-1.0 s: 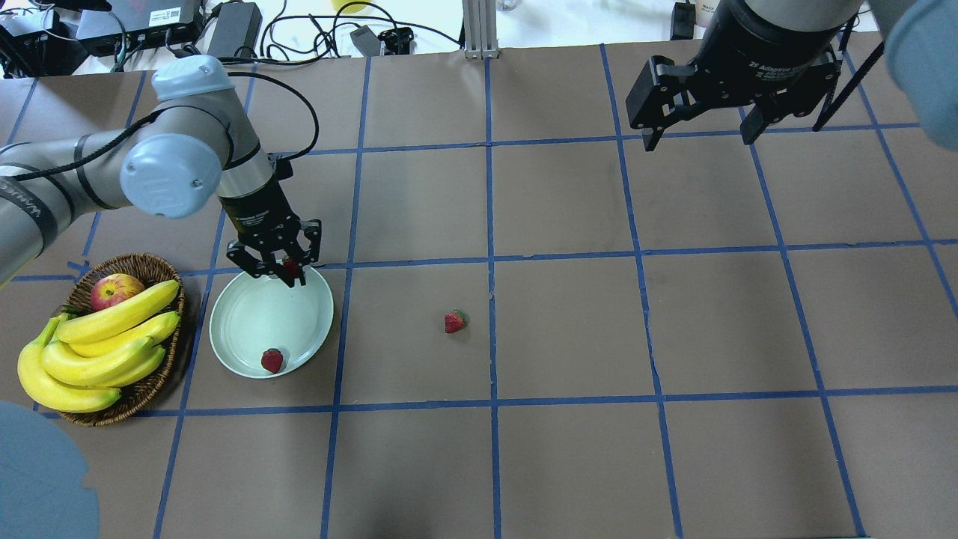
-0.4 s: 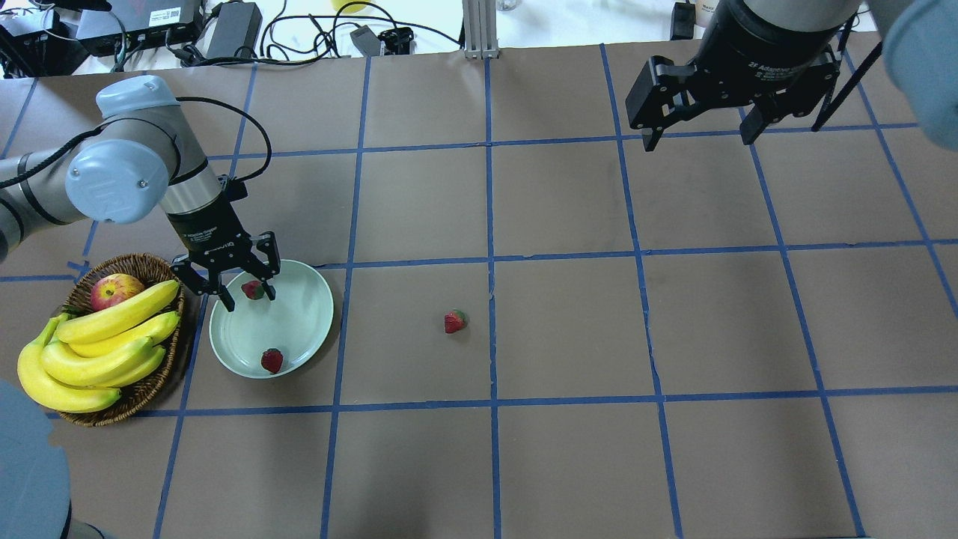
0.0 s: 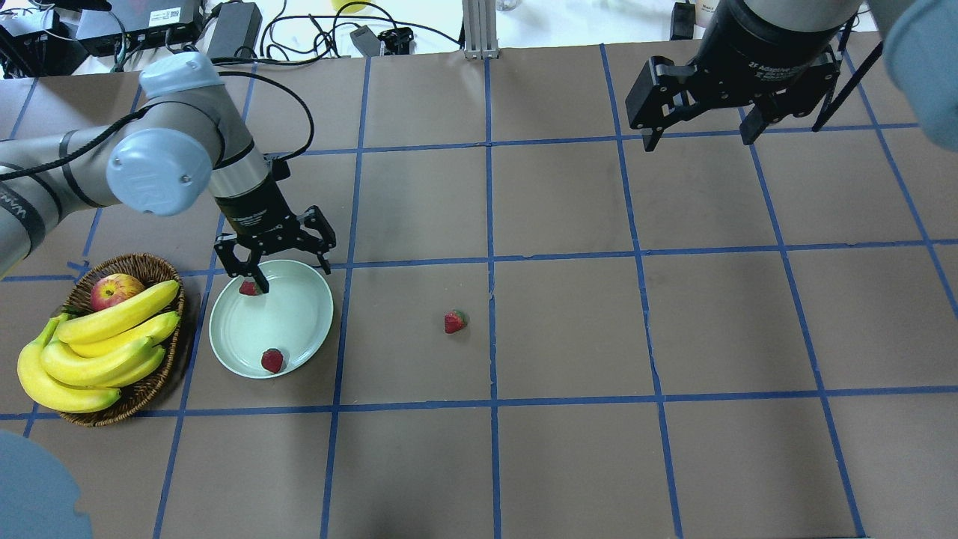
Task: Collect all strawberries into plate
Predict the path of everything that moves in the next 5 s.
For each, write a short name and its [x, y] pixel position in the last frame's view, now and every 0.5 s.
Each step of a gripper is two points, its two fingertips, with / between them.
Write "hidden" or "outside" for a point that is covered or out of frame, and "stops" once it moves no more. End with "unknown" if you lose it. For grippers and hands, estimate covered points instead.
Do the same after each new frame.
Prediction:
red strawberry: [455, 320] [455, 320] [455, 320] [455, 320] [455, 320] [454, 321] [453, 318] [439, 297] [377, 260] [279, 268] [286, 309]
robot's left gripper: [268, 293]/[324, 275] [381, 279]/[436, 265] [425, 296]/[478, 289] [428, 305]/[479, 309] [429, 317]/[475, 322] [436, 319]/[472, 323] [446, 321]/[468, 324] [442, 297]/[460, 298] [338, 247]/[357, 246] [274, 272]/[293, 272] [261, 283]/[295, 282]

